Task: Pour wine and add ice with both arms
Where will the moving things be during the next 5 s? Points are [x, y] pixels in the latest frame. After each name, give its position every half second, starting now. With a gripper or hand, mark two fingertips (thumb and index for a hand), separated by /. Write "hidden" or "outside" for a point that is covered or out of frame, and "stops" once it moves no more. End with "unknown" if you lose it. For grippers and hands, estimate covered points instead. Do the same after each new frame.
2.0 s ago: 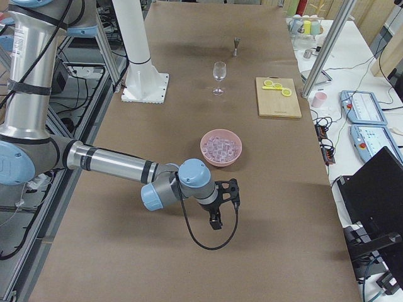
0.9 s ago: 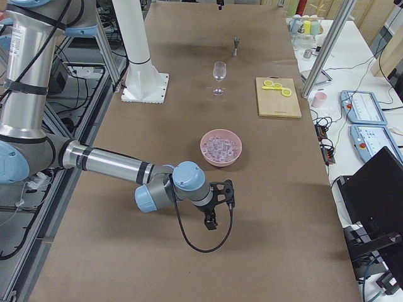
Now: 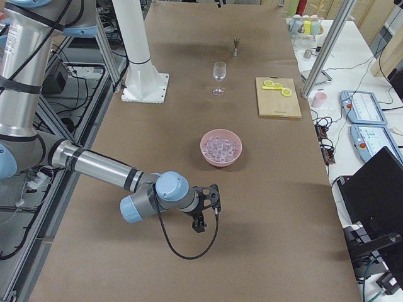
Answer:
robot's left gripper: [223, 7]/[218, 10] [229, 5]/[222, 8] [240, 10]/[234, 13] [238, 22]/[230, 26] [238, 33]/[230, 38] [237, 38]/[230, 42] [236, 43]/[229, 47] [237, 43]/[230, 47] [237, 43]/[232, 48] [235, 47]/[229, 51] [236, 47]/[230, 51]
robot's right gripper: [201, 204]/[203, 227] [195, 207]/[197, 230] [193, 212]/[194, 235] [195, 211]/[197, 234] [196, 210]/[198, 232] stops

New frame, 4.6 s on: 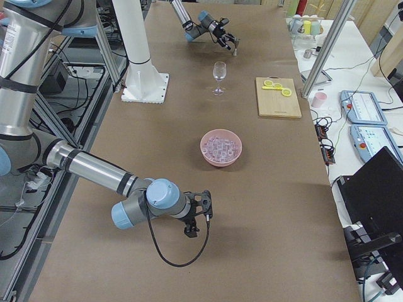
robot's left gripper: [235, 47]/[229, 51] [236, 47]/[231, 51] [238, 44]/[233, 49] [239, 44]/[235, 49] [240, 45]/[236, 50] [239, 48]/[238, 49] [241, 48]/[239, 49] [242, 50]/[241, 51] [240, 48]/[238, 49] [234, 50]/[231, 51] [231, 53]/[228, 54]

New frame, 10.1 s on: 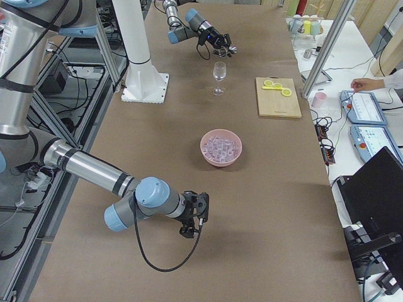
steel jigger: [228, 51] [227, 47] [226, 44] [226, 38] [227, 32] [228, 29] [230, 30] [231, 31] [231, 32] [231, 33] [230, 35]
pink cup: [319, 100] [350, 101] [382, 102] hidden hidden hidden hidden hidden hidden hidden hidden
human hand on the right: [355, 91]/[351, 86] [371, 92]/[365, 91] [387, 92]/[379, 95] outside outside outside outside outside outside outside outside
robot's left gripper: [233, 55]/[231, 57] [233, 52]/[230, 54] [232, 48]/[230, 51] [234, 41]/[232, 43] [231, 34]/[230, 36] [230, 32]/[229, 33] [233, 33]/[232, 35] [234, 34]/[234, 36] [233, 35]/[233, 37] [233, 36]/[232, 38] [232, 39]/[231, 40]

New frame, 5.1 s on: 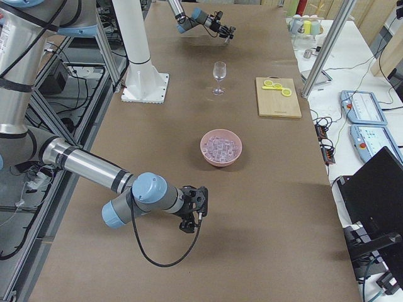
robot's left gripper: [232, 39]/[231, 40] [231, 39]/[230, 41] [230, 36]/[227, 42] [226, 33]/[223, 39] [219, 29]/[214, 34] [223, 21]/[218, 24] [230, 13]/[228, 15] [232, 12]/[233, 12] [240, 8]/[241, 10] [244, 5]/[245, 8] [245, 4]/[246, 7]
robot's right gripper: [199, 202]/[198, 226] [198, 202]/[196, 226] [197, 202]/[196, 225] [197, 202]/[196, 225] [198, 199]/[197, 223] [204, 193]/[204, 216] [217, 169]/[220, 190] [231, 140]/[235, 157] [229, 129]/[234, 143] [223, 134]/[227, 147] [220, 141]/[223, 151]

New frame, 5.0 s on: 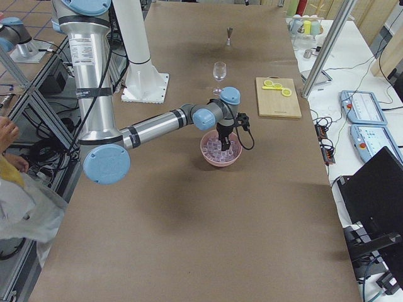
clear ice cube: [224, 150] [224, 145] [224, 140] [226, 121] [231, 84] [231, 71] [228, 66] [225, 64] [223, 66] [221, 70] [219, 76]
robot's right gripper: [220, 140]/[224, 151] [220, 146]/[222, 152] [219, 146]/[220, 150] [227, 117]/[228, 121] [232, 80]/[232, 84] [234, 61]/[234, 64] [227, 60]/[227, 63] [225, 62]/[225, 65] [223, 63]/[222, 66] [222, 58]/[221, 67] [227, 68]/[229, 81]

